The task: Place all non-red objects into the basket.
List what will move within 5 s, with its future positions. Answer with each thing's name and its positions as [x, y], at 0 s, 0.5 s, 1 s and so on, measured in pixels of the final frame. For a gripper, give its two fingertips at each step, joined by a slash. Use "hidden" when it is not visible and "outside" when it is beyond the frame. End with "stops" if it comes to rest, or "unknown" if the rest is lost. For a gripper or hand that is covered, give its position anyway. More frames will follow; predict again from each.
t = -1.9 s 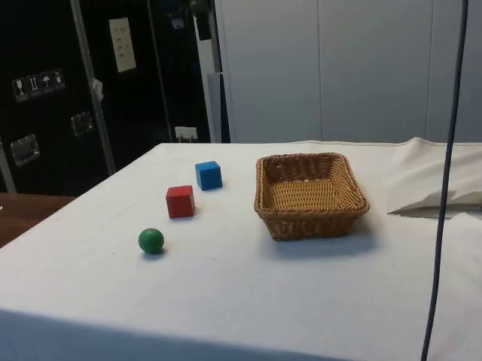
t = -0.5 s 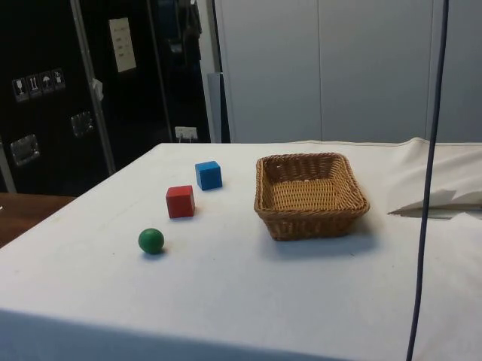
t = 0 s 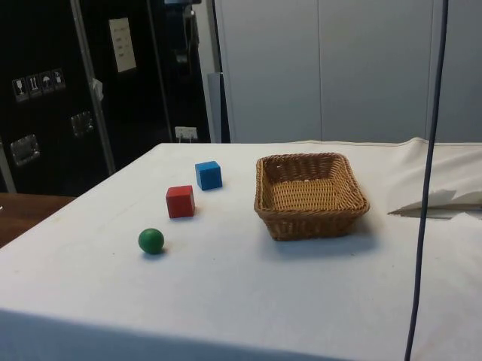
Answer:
gripper: [183, 72]/[175, 68] [186, 82]/[178, 77] [192, 94]/[183, 89] [198, 106]/[188, 100] [203, 118]/[193, 111] [205, 129]/[195, 121] [206, 141]/[196, 132] [207, 152]/[197, 143] [207, 162]/[198, 152] [207, 170]/[199, 159] [210, 175]/[201, 164]

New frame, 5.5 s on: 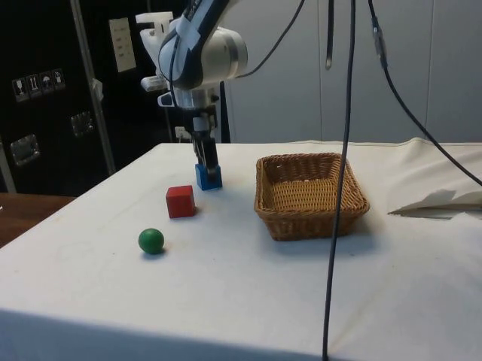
blue cube: [209, 175] [209, 175] [208, 172] [207, 162] [208, 144] [211, 126] [219, 106] [230, 90] [243, 84] [257, 80] [273, 92]
gripper: [212, 180]/[203, 169] [212, 180]/[205, 170] [212, 176]/[204, 168] [211, 167]/[204, 159] [211, 148]/[205, 141] [215, 129]/[208, 123] [223, 109]/[215, 104] [234, 93]/[225, 88] [248, 86]/[238, 82] [263, 83]/[251, 79] [280, 95]/[267, 90]

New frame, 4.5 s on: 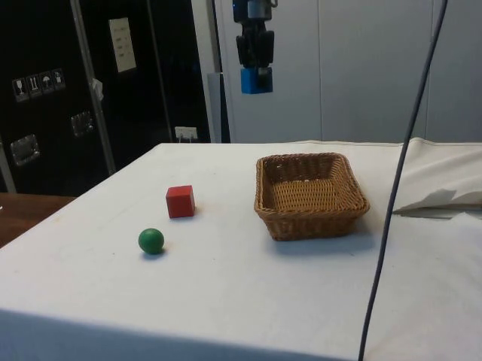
blue cube: [257, 80] [273, 92] [286, 108] [289, 128] [294, 147] [300, 165] [305, 178] stops
gripper: [263, 83]/[251, 79] [280, 95]/[267, 90] [294, 111]/[279, 105] [298, 132]/[283, 125] [302, 151]/[288, 143] [308, 168]/[293, 158] [313, 181]/[296, 170] [313, 177]/[293, 163] [304, 158]/[285, 148] [292, 146]/[272, 137] [277, 144]/[256, 135]

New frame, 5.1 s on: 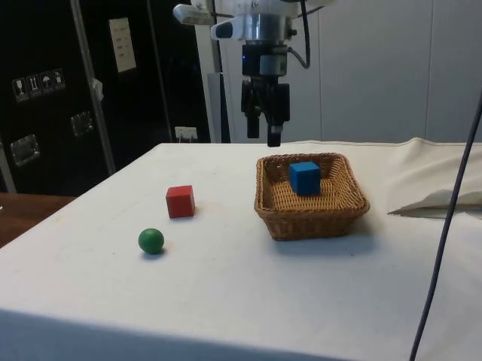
gripper: [274, 144]/[253, 135] [251, 153]/[230, 142] [221, 159]/[203, 148] [192, 166]/[176, 155] [162, 173]/[150, 161] [144, 190]/[136, 178] [142, 203]/[135, 189] [139, 216]/[134, 200] [139, 229]/[136, 211] [141, 238]/[139, 220] [146, 243]/[144, 225]

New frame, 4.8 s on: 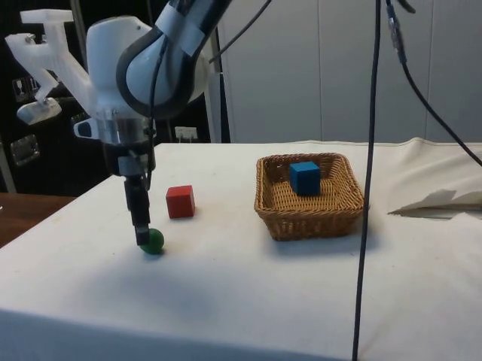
green ball: [151, 241] [151, 241] [151, 241] [151, 241] [151, 240] [151, 232] [152, 219] [152, 206] [156, 181] [164, 159] [178, 143]
gripper: [143, 241]/[141, 223] [151, 246]/[148, 227] [153, 249]/[149, 230] [154, 250]/[150, 232] [153, 248]/[150, 234] [153, 240]/[150, 227] [154, 228]/[150, 215] [155, 215]/[151, 202] [159, 190]/[154, 178] [167, 167]/[162, 156] [181, 152]/[175, 141]

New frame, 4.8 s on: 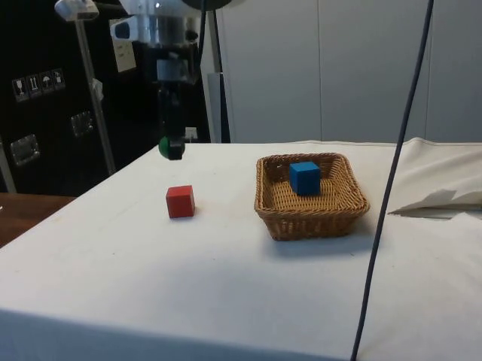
green ball: [172, 147] [186, 137] [201, 131] [217, 131] [224, 133] [235, 136] [248, 139] [261, 143] [276, 151] [291, 161] [297, 175]
gripper: [175, 156]/[169, 145] [190, 145]/[184, 135] [205, 139]/[198, 129] [221, 139]/[214, 129] [226, 141]/[222, 131] [237, 144]/[233, 134] [249, 148]/[247, 138] [262, 152]/[260, 141] [278, 160]/[275, 149] [293, 169]/[289, 158] [300, 184]/[296, 172]

